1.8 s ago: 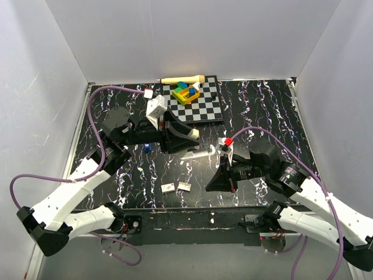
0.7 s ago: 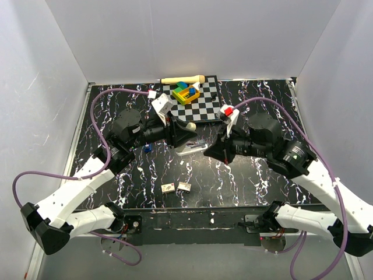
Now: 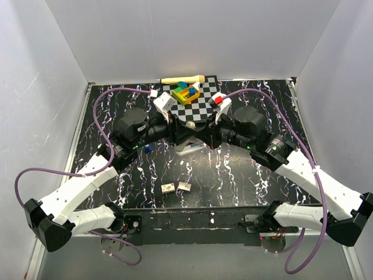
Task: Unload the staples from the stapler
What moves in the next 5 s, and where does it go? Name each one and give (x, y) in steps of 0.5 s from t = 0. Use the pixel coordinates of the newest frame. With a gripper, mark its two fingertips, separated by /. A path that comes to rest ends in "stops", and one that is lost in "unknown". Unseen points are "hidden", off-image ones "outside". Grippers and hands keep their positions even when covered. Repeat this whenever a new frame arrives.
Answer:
cream and white stapler: (189, 141) (190, 141) (192, 140) (193, 139) (193, 137) (193, 137) (192, 137) (190, 134) (179, 131) (172, 131) (170, 130)
robot's left gripper: (192, 127)/(196, 130) (194, 126)/(198, 129) (197, 125)/(202, 127) (201, 124)/(206, 125) (202, 120)/(207, 122) (201, 117)/(207, 119) (201, 117)/(206, 119) (198, 115)/(203, 117) (185, 108)/(190, 111) (176, 107)/(181, 109) (173, 107)/(179, 109)
robot's right gripper: (195, 133)/(195, 133) (192, 139)/(192, 139) (192, 144)/(192, 144) (193, 145)/(193, 145) (191, 141)/(191, 141) (190, 142)/(190, 142) (190, 143)/(190, 143) (195, 142)/(195, 142) (201, 140)/(201, 140) (185, 157)/(185, 157) (171, 158)/(171, 158)

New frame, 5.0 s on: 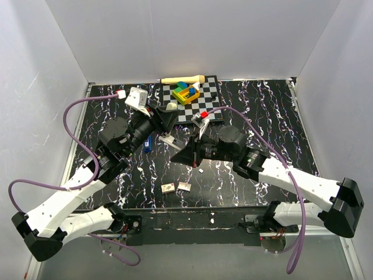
cream and white stapler: (170, 129) (170, 128) (171, 130) (177, 138) (185, 148) (190, 156) (193, 156) (195, 156) (196, 157) (195, 155) (183, 135)
robot's left gripper: (173, 107)/(179, 109) (170, 108)/(175, 110) (171, 114)/(176, 116) (179, 121)/(183, 125) (192, 134)/(193, 141) (198, 144)/(198, 151) (201, 148)/(200, 155) (206, 150)/(205, 157) (208, 152)/(207, 159) (204, 146)/(205, 153) (185, 125)/(191, 129)
robot's right gripper: (171, 158)/(171, 158) (175, 147)/(175, 147) (183, 135)/(183, 135) (196, 143)/(196, 143) (199, 162)/(199, 162) (198, 163)/(198, 163) (195, 161)/(195, 161) (196, 161)/(196, 161) (197, 163)/(197, 163) (197, 158)/(197, 158) (201, 155)/(201, 155)

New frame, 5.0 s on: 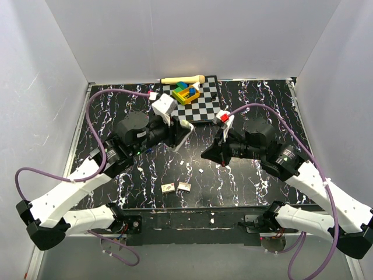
cream and white stapler: (182, 134) (151, 121) (140, 126) (133, 130) (135, 132) stops
robot's left gripper: (184, 124)/(189, 127) (152, 108)/(158, 109) (129, 113)/(135, 112) (130, 126)/(136, 125) (130, 125)/(137, 124) (128, 123)/(137, 121) (127, 110)/(146, 108) (134, 118)/(152, 118) (143, 134)/(160, 137) (142, 133)/(159, 136) (140, 132)/(158, 135)
robot's right gripper: (201, 154)/(201, 154) (200, 159)/(200, 159) (197, 162)/(197, 162) (196, 163)/(196, 163) (195, 164)/(195, 164) (196, 165)/(196, 165) (195, 165)/(199, 161) (199, 164)/(207, 158) (202, 170)/(210, 162) (183, 158)/(191, 153) (173, 160)/(184, 159)

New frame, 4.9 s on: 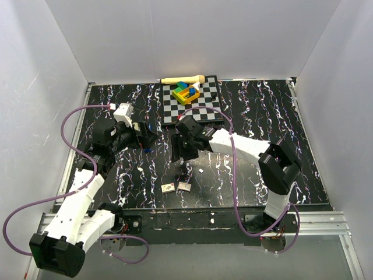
small silver staple strip: (182, 162) (182, 162) (182, 162) (182, 162) (181, 162) (181, 162) (181, 162) (181, 162) (181, 162) (184, 165) (185, 174)
robot's right gripper: (173, 160)/(184, 159) (175, 162)/(187, 163) (175, 162)/(187, 164) (173, 160)/(184, 162) (175, 160)/(184, 159) (178, 161)/(185, 160) (178, 161)/(184, 160) (178, 162)/(182, 161) (179, 162)/(181, 162) (183, 165)/(185, 164) (183, 172)/(185, 172)

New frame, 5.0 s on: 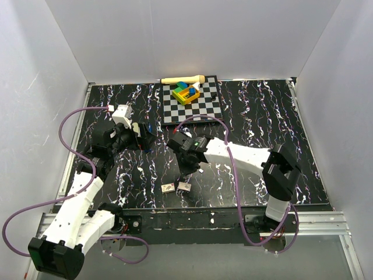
small silver staple strip: (185, 175) (184, 184) (184, 186) (184, 186) (184, 186) (184, 186) (184, 186) hidden hidden hidden hidden
robot's right gripper: (183, 174)/(185, 174) (182, 183)/(183, 183) (182, 185)/(184, 185) (182, 184)/(183, 183) (183, 184)/(184, 183) (181, 183)/(185, 182) (181, 182)/(184, 181) (188, 197)/(188, 197) (185, 199)/(185, 199) (187, 193)/(187, 193) (191, 187)/(191, 187)

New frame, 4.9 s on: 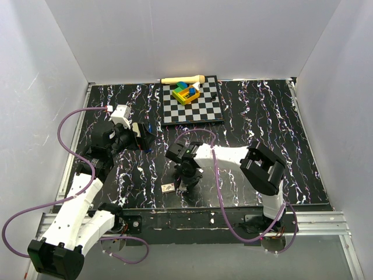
robot's right gripper: (190, 188)/(190, 188) (196, 179)/(198, 179) (202, 175)/(209, 171) (199, 173)/(205, 167) (199, 174)/(205, 168) (200, 172)/(204, 169) (199, 174)/(202, 171) (200, 172)/(201, 171) (195, 172)/(196, 170) (189, 183)/(190, 182) (185, 184)/(186, 183)

